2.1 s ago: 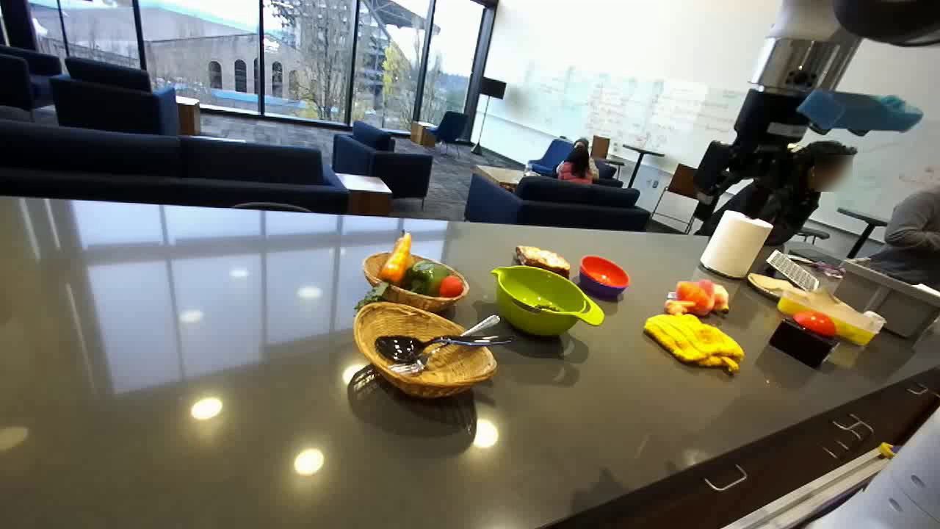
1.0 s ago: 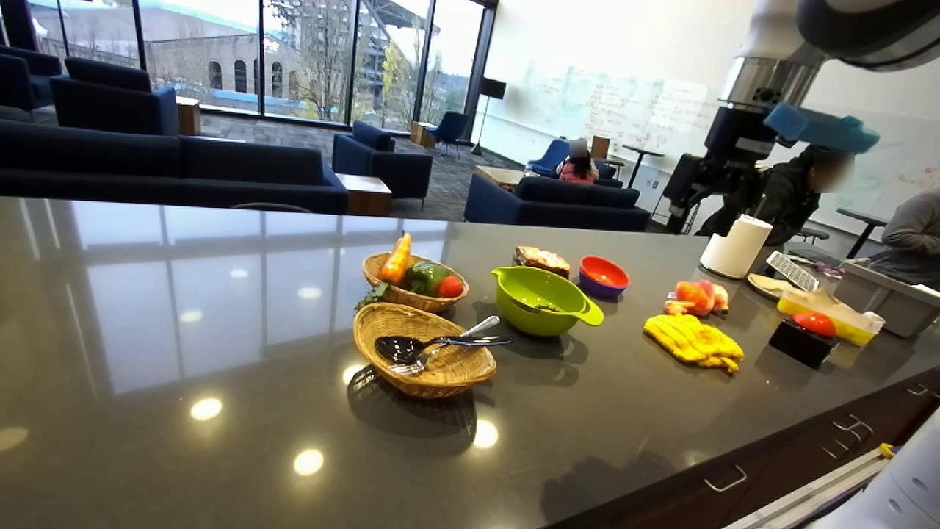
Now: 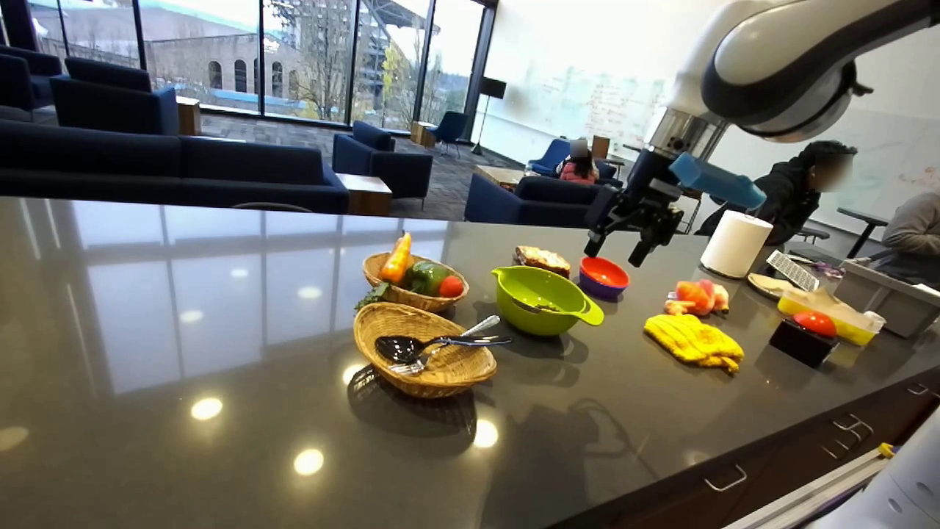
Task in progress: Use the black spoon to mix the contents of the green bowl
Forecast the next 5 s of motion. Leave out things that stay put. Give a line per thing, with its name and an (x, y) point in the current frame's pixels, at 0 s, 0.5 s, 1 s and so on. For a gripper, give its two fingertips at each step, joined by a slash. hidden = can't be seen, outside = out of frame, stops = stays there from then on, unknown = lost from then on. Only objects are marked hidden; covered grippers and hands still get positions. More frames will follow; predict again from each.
gripper: (630, 265)/(590, 257) (602, 290)/(562, 278) (583, 309)/(547, 295) (577, 330)/(542, 315) (561, 340)/(528, 326) (545, 339)/(515, 325) (537, 340)/(509, 322) (533, 347)/(506, 326) (521, 345)/(496, 325) (512, 350)/(487, 331) (500, 347)/(481, 331)

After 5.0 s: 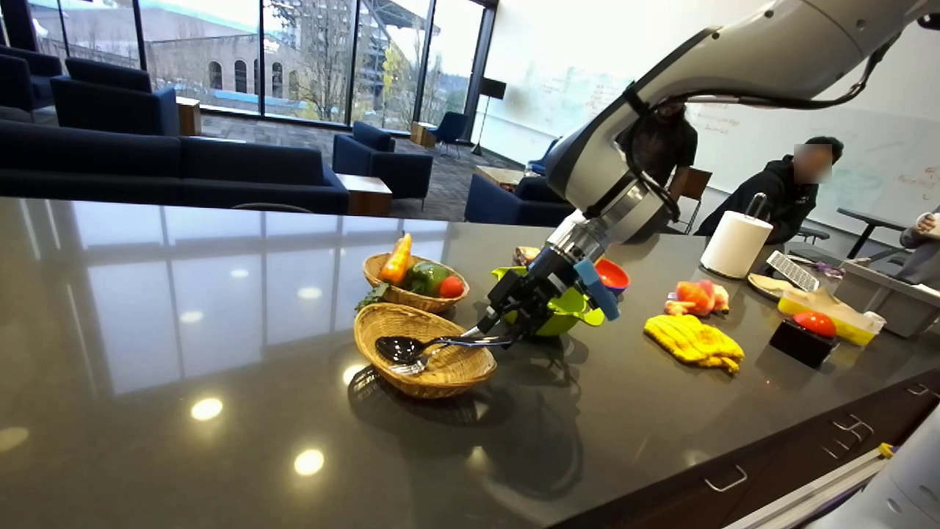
black spoon: (432, 345) (435, 347) (435, 347) (435, 347) (435, 347) (435, 346) (442, 332) (446, 318) (450, 304) (465, 280) (495, 256)
oval wicker basket: (423, 351) (423, 351) (423, 351) (423, 351) (423, 351) (423, 350) (418, 338) stops
gripper: (500, 347)/(481, 331) (489, 343)/(484, 339) (492, 344)/(487, 339) (506, 350)/(488, 336) (516, 360)/(492, 339) (509, 364)/(492, 350) (502, 350)/(498, 348) (499, 341)/(498, 340) (504, 318)/(502, 318) (520, 286)/(519, 285) (544, 260)/(543, 260)

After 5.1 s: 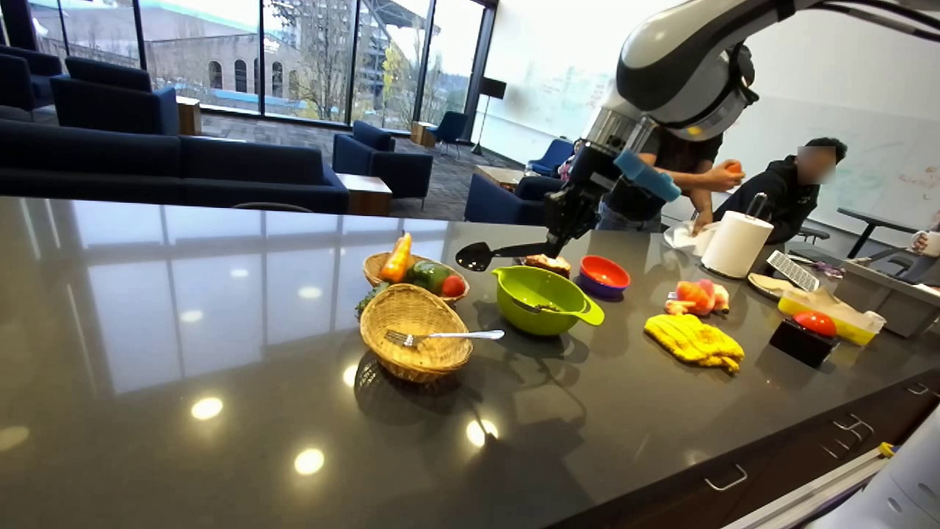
black spoon: (499, 253) (532, 239) (554, 248) (566, 265) (568, 282) (569, 289) (565, 289) stops
gripper: (548, 258)/(546, 257) (578, 239)/(577, 239) (603, 243)/(601, 243) (615, 257)/(614, 258) (612, 273)/(611, 274) (613, 274)/(612, 274) (610, 275)/(609, 276) (596, 276)/(595, 276) (588, 271)/(587, 271) (603, 267)/(602, 268) (600, 271)/(599, 272)

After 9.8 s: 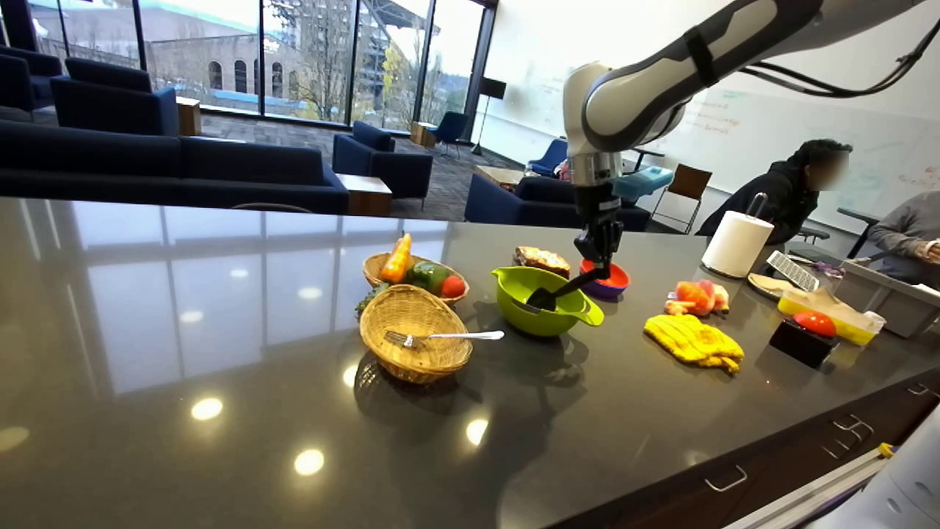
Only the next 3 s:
gripper: (604, 278)/(602, 279) (606, 274)/(595, 281) (617, 258)/(589, 271) (626, 245)/(592, 257) (645, 243)/(607, 252) (679, 229)/(640, 234) (717, 230)/(687, 234)

